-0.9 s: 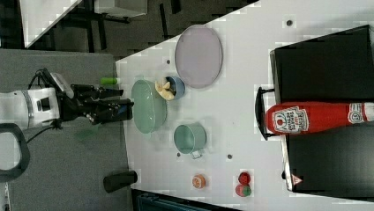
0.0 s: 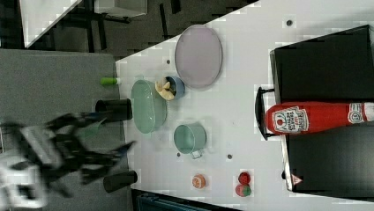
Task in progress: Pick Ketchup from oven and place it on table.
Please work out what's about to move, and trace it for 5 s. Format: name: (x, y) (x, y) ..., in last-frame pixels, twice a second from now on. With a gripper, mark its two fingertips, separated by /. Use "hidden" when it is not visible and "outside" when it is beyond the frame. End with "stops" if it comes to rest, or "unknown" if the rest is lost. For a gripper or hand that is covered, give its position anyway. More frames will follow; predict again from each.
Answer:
red plush ketchup bottle: (317, 117) (317, 117) (317, 119) (319, 124) (317, 124) (315, 123) (286, 116) (217, 98) (148, 81) (185, 94) (217, 108)
black two-finger gripper: (110, 114)/(135, 142) (189, 109)/(209, 144) (252, 106)/(265, 146) (288, 108)/(296, 147) (291, 109)/(298, 146) (284, 109)/(292, 145) (257, 106)/(266, 137) (197, 97)/(211, 120) (138, 89)/(155, 103) (176, 100)/(190, 114) (207, 111)/(219, 126)

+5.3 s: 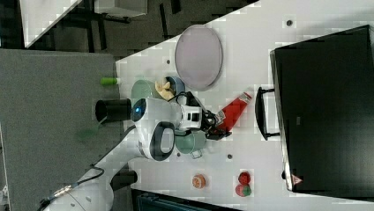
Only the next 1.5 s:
black two-finger gripper: (219, 117)/(231, 133) (206, 107)/(219, 124) (151, 98)/(163, 118) (102, 91)/(114, 112)

